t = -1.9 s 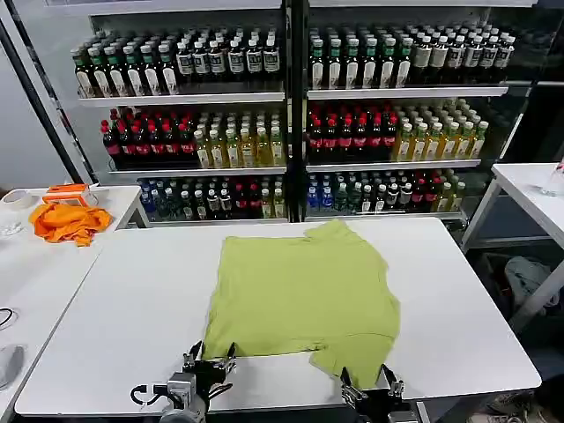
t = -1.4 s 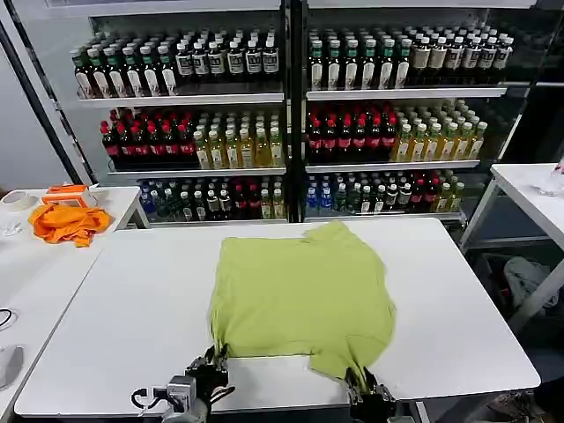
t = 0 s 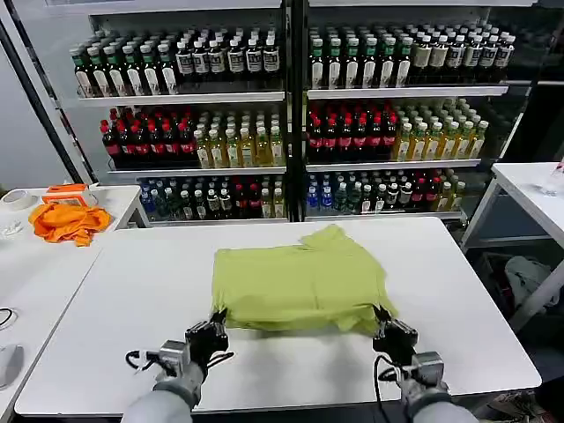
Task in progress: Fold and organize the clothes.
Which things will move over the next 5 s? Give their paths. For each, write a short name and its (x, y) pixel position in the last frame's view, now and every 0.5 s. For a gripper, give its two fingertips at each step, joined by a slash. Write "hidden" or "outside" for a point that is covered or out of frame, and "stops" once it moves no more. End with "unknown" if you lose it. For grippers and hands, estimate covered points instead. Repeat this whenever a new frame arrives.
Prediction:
light green T-shirt: (301, 284) (301, 284) (300, 284) (300, 284) (302, 284) (304, 296) (304, 315) (301, 328) stops
robot's left gripper: (226, 314)/(227, 315) (216, 302)/(245, 306) (207, 308)/(237, 310) (221, 312)/(221, 312) (224, 316)/(224, 316) (222, 329)/(223, 329) (211, 349)/(212, 349) (180, 369)/(215, 374) (173, 327)/(206, 330) (195, 295)/(224, 298) (211, 291)/(212, 291)
robot's right gripper: (370, 298)/(370, 298) (350, 298)/(378, 290) (365, 305)/(394, 298) (385, 314)/(385, 314) (386, 319)/(386, 319) (391, 327)/(391, 327) (397, 355)/(397, 355) (388, 341)/(423, 335) (361, 293)/(391, 289) (332, 266)/(358, 262) (330, 263)/(330, 263)

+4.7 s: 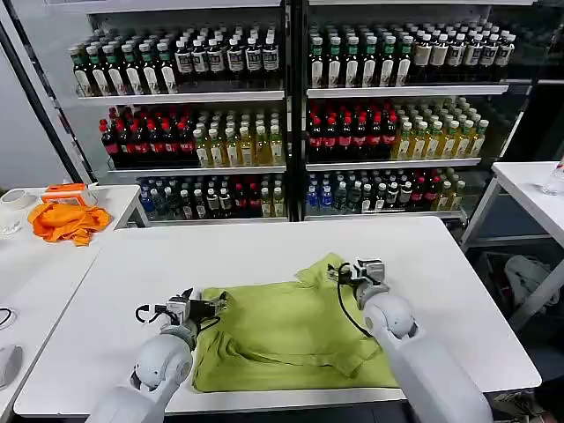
light green T-shirt: (300, 331) (297, 330) (296, 330) (296, 335) (297, 341) (297, 346) (296, 347) (297, 347) (297, 347) (270, 342) (242, 338)
robot's left gripper: (197, 291)/(225, 294) (213, 292)/(213, 292) (217, 288)/(217, 288) (213, 281)/(214, 281) (210, 292)/(211, 292) (207, 321)/(208, 322) (193, 324)/(222, 332) (194, 329)/(225, 333) (214, 343)/(214, 343) (210, 344)/(211, 344) (146, 323)/(147, 323)
robot's right gripper: (326, 263)/(351, 259) (329, 265)/(329, 265) (334, 263)/(334, 263) (347, 252)/(347, 252) (360, 274)/(360, 274) (366, 310)/(366, 310) (350, 326)/(380, 322) (351, 332)/(382, 328) (353, 334)/(385, 330) (356, 331)/(389, 328) (356, 328)/(388, 325)

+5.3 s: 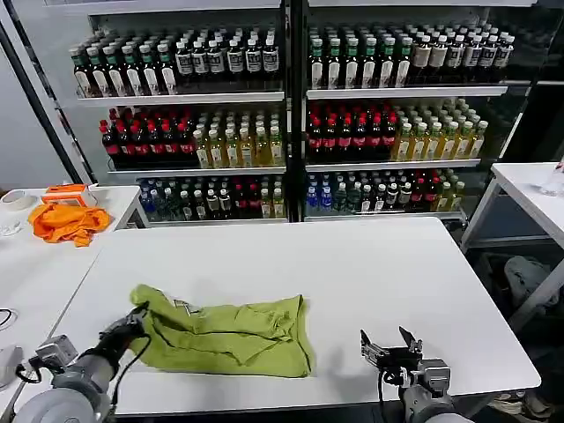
light green T-shirt: (226, 335) (249, 337) (261, 337) (262, 338) (262, 338) (262, 338) (229, 325) (195, 313) (162, 300) (200, 297) (238, 295)
robot's left gripper: (141, 308)/(142, 307) (225, 306)/(226, 305) (272, 316)/(291, 303) (263, 317)/(284, 306) (209, 329)/(233, 319) (234, 326)/(234, 326) (232, 316)/(232, 315) (232, 309)/(232, 309) (152, 277)/(152, 277) (167, 275)/(168, 275) (266, 284)/(267, 283)
robot's right gripper: (361, 328)/(393, 326) (370, 329)/(403, 327) (372, 328)/(406, 326) (368, 327)/(401, 325) (365, 326)/(398, 324) (369, 327)/(401, 325) (367, 329)/(399, 328) (369, 328)/(402, 326) (368, 321)/(400, 320) (369, 323)/(401, 321) (378, 322)/(412, 322)

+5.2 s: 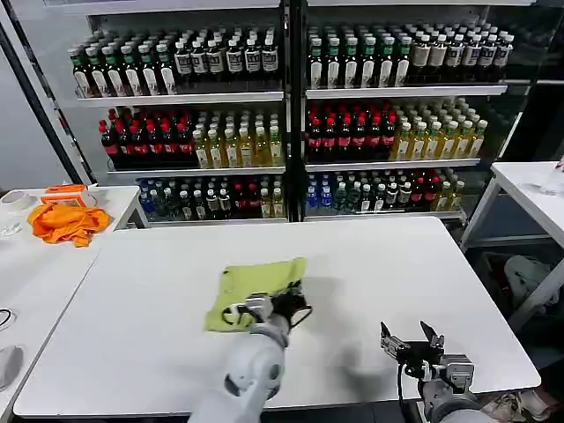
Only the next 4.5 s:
light green T-shirt: (253, 294) (272, 296) (280, 297) stops
robot's left gripper: (292, 282)/(295, 282) (314, 267)/(343, 267) (250, 252)/(280, 252) (187, 277)/(220, 274) (172, 289)/(207, 287) (167, 290)/(202, 288) stops
robot's right gripper: (380, 321)/(414, 320) (377, 311)/(411, 308) (371, 287)/(405, 283) (363, 287)/(397, 283) (363, 285)/(399, 280) (363, 282)/(398, 278) (357, 282)/(393, 277) (356, 283)/(392, 278) (359, 281)/(395, 277) (368, 278)/(405, 274)

